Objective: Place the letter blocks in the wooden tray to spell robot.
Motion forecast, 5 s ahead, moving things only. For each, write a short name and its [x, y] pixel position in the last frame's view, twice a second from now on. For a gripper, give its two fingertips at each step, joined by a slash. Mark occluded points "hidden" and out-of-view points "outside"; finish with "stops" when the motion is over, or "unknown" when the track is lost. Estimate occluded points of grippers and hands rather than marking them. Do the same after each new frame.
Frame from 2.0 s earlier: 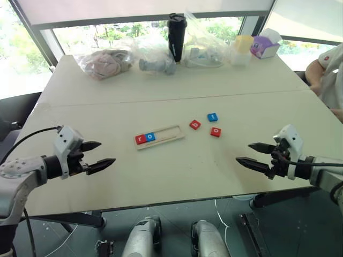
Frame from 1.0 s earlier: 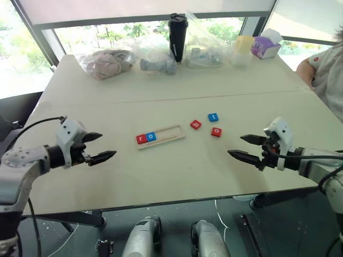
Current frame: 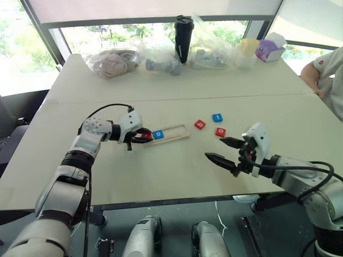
wooden tray: [163, 136] [163, 136] [164, 136] [164, 136] [165, 137] [165, 143] [169, 161] [165, 159] stops
red letter r block: [147, 137] [146, 137] [146, 138] [146, 138] [148, 140] [147, 145] [150, 161] [145, 157] stops
blue letter o block: [158, 134] [157, 135] [158, 135] [158, 135] [159, 136] [159, 142] [162, 159] [158, 157] stops
red letter b block: [200, 124] [199, 125] [200, 124] [200, 124] [200, 124] [199, 124] [200, 124] [195, 123] [195, 123] [199, 119] [209, 130]
red letter o block: [220, 132] [220, 132] [220, 131] [220, 131] [221, 132] [220, 132] [220, 132] [214, 130] stops
left gripper: [151, 132]/[153, 139] [151, 130]/[155, 143] [146, 131]/[150, 145] [145, 130]/[151, 147] [146, 134]/[151, 150] [146, 139]/[148, 156] [149, 152]/[148, 175] [136, 135]/[137, 159] [127, 126]/[137, 145] [128, 123]/[141, 142] [138, 132]/[148, 152]
right gripper: [219, 139]/[204, 153] [221, 137]/[206, 150] [220, 136]/[205, 149] [220, 135]/[205, 148] [221, 133]/[205, 146] [227, 135]/[211, 147] [233, 135]/[217, 147] [225, 115]/[208, 127] [203, 115]/[191, 125] [202, 115]/[193, 122] [213, 128]/[204, 132]

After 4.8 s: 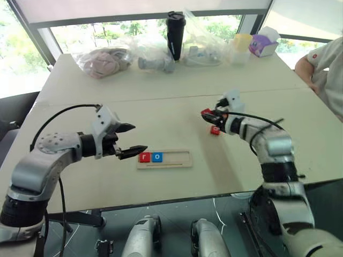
red letter b block: [207, 113] [212, 156] [210, 157] [209, 158] [209, 158] [187, 150] [171, 148] [167, 152] [163, 156] stops
left gripper: [136, 127]/[148, 147] [141, 139]/[148, 161] [140, 144]/[145, 168] [139, 151]/[143, 177] [138, 156]/[141, 182] [132, 153]/[137, 177] [129, 151]/[135, 174] [130, 151]/[136, 174] [130, 152]/[137, 175] [131, 150]/[138, 174] [152, 123]/[160, 147]
right gripper: [211, 111]/[202, 115] [216, 155]/[206, 156] [224, 153]/[215, 165] [223, 150]/[217, 168] [212, 150]/[211, 165] [190, 145]/[189, 156] [174, 142]/[172, 154] [170, 146]/[168, 158] [166, 150]/[165, 162] [165, 132]/[161, 154] [225, 123]/[211, 138]

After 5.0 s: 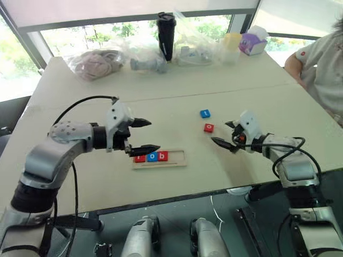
red letter o block: [208, 128] [209, 128] [212, 123] [212, 143] [211, 150] [212, 150] [212, 151] [191, 151] [174, 152] [173, 152] [171, 152]
left gripper: [152, 123]/[160, 147] [156, 126]/[163, 150] [150, 128]/[157, 151] [152, 142]/[156, 168] [157, 142]/[161, 168] [154, 142]/[157, 169] [148, 144]/[152, 170] [144, 144]/[148, 170] stops
right gripper: [225, 123]/[211, 138] [214, 120]/[203, 135] [217, 119]/[208, 128] [216, 141]/[207, 145] [211, 141]/[200, 152] [214, 138]/[209, 157] [212, 143]/[211, 159] [189, 146]/[188, 157] [173, 147]/[172, 158] [170, 141]/[169, 159] [178, 130]/[173, 149]

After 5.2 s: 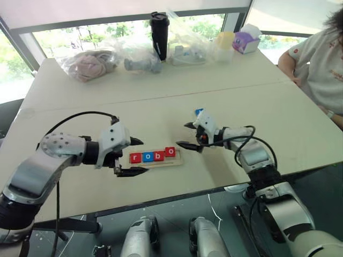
blue letter t block: [200, 112] [201, 113] [202, 113] [199, 112] [202, 111] [208, 118] [204, 135] [200, 151] [194, 155] [185, 155] [179, 154]
left gripper: [144, 143]/[149, 169] [143, 144]/[149, 170] [145, 143]/[151, 169] [151, 120]/[160, 143] [151, 118]/[161, 140] [152, 121]/[162, 144] [151, 131]/[159, 156] [151, 141]/[155, 168] [147, 142]/[151, 169] [141, 141]/[147, 167] [138, 140]/[145, 165]
right gripper: [183, 125]/[176, 142] [179, 128]/[172, 146] [178, 124]/[171, 143] [212, 102]/[200, 112] [208, 105]/[199, 111] [210, 112]/[203, 118] [210, 125]/[204, 138] [210, 138]/[205, 158] [199, 143]/[196, 162] [186, 147]/[184, 162] [180, 149]/[178, 160]

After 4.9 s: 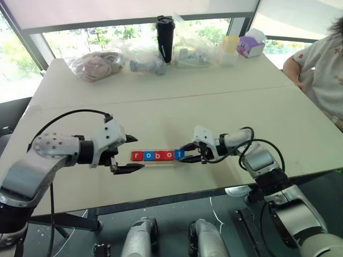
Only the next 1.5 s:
right gripper: [180, 149]/[177, 160] [179, 149]/[178, 161] [174, 145]/[172, 158] [171, 132]/[169, 151]

